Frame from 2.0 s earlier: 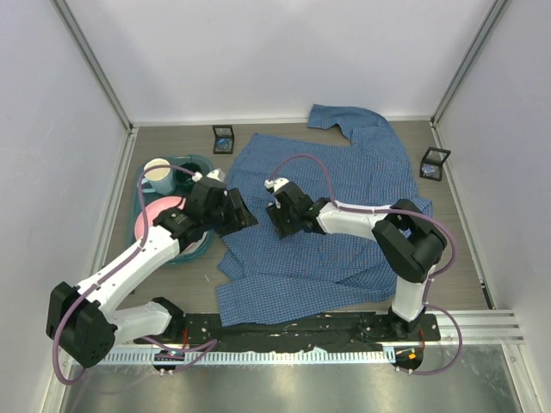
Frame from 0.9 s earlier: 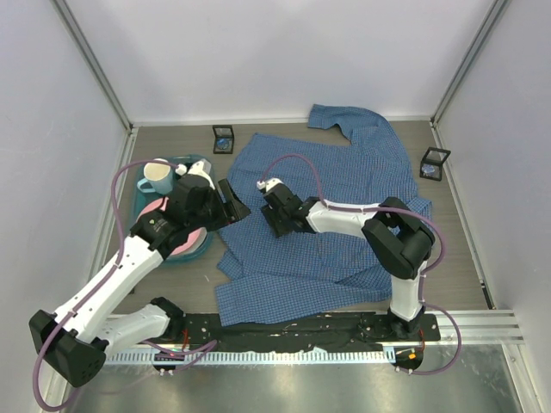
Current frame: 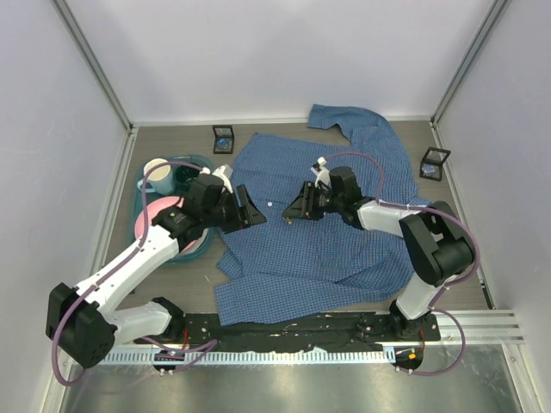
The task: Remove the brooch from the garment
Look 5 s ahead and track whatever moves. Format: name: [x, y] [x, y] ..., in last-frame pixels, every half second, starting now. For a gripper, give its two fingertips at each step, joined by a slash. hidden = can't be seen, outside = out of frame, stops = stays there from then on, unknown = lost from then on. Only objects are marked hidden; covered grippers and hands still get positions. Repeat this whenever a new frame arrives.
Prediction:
small gold brooch: [289, 220] [279, 208] [274, 219] [272, 221] [274, 221] [274, 222] [274, 224] [266, 224] [227, 198] [195, 203] [199, 209]
robot's left gripper: [250, 224]/[265, 218] [252, 210]/[264, 212] [262, 207]/[269, 214] [266, 213]/[269, 223] [268, 210]/[270, 220] [269, 213]/[270, 221] [268, 218]/[269, 219] [261, 220]/[261, 220] [224, 195]/[224, 195] [187, 202]/[187, 202] [192, 211]/[192, 210]
robot's right gripper: [284, 214]/[289, 216] [277, 203]/[277, 210] [268, 216]/[267, 223] [270, 216]/[269, 223] [272, 216]/[270, 223] [272, 216]/[270, 223] [272, 214]/[270, 220] [287, 198]/[282, 208] [286, 202]/[292, 204] [272, 220]/[280, 220] [230, 204]/[235, 210]

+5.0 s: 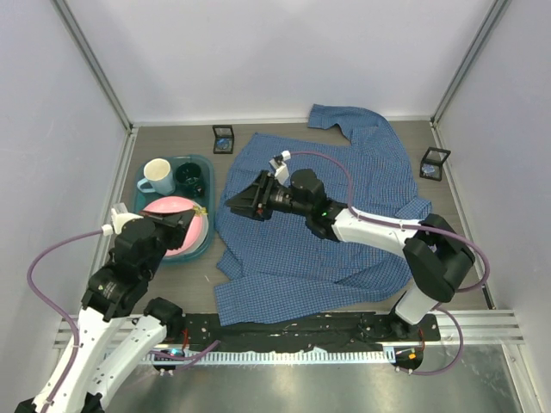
small gold brooch: [200, 210] [207, 210] [200, 218] [191, 225] [183, 233] [175, 241] [167, 249] [159, 256] [151, 264] [143, 272] [135, 279]
robot's left gripper: [192, 210]/[192, 210] [200, 210]/[200, 210] [201, 209]/[201, 208] [201, 208]/[201, 207] [186, 228]/[194, 203] [165, 199]/[187, 182] [186, 202]/[204, 194] [196, 202]/[213, 194] [202, 202]/[216, 194] stops
robot's right gripper: [226, 203]/[231, 210] [214, 206]/[218, 211] [215, 206]/[217, 211] [213, 209]/[214, 212] [214, 213]/[214, 213] [166, 248]/[166, 248] [142, 293]/[142, 293] [126, 282]/[126, 282] [123, 283]/[123, 283] [126, 286]/[126, 286] [127, 291]/[127, 291]

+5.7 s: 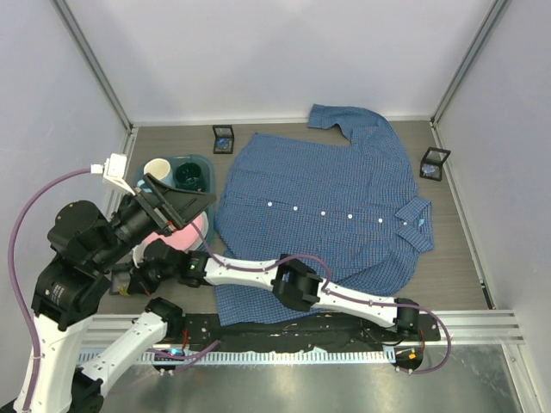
small gold brooch: [124, 290] [122, 283] [132, 290] [138, 296] [139, 297] [139, 297] [139, 297] [139, 297] [139, 297] hidden hidden
robot's left gripper: [202, 200]/[216, 192] [201, 199]/[214, 192] [201, 198]/[215, 191] [203, 198]/[215, 190] [148, 203]/[174, 183] [131, 225]/[154, 194] [117, 283]/[116, 249] [130, 293]/[125, 273] [130, 298]/[126, 283] [131, 304]/[126, 290] [133, 311]/[128, 296]
robot's right gripper: [129, 292]/[129, 292] [126, 286]/[126, 286] [124, 288]/[127, 284] [120, 291]/[127, 282] [137, 282]/[148, 268] [233, 245]/[247, 234] [280, 242]/[295, 232] [286, 247]/[300, 236] stops

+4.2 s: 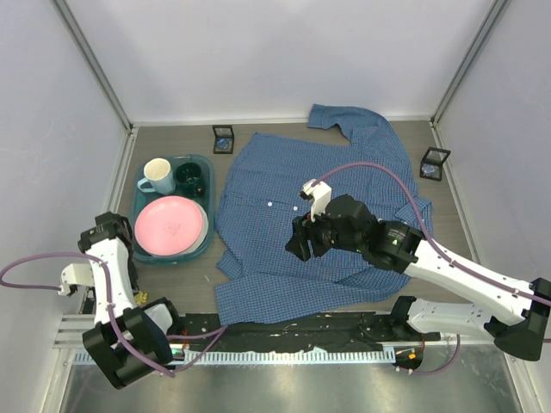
robot's left gripper: [128, 299]/[124, 283] [131, 311]/[126, 295] [135, 307]/[130, 294] [138, 304]/[134, 291] [138, 302]/[134, 289] [138, 304]/[134, 287] [137, 300]/[134, 289] [137, 300]/[135, 292] [136, 299]/[135, 294] stops

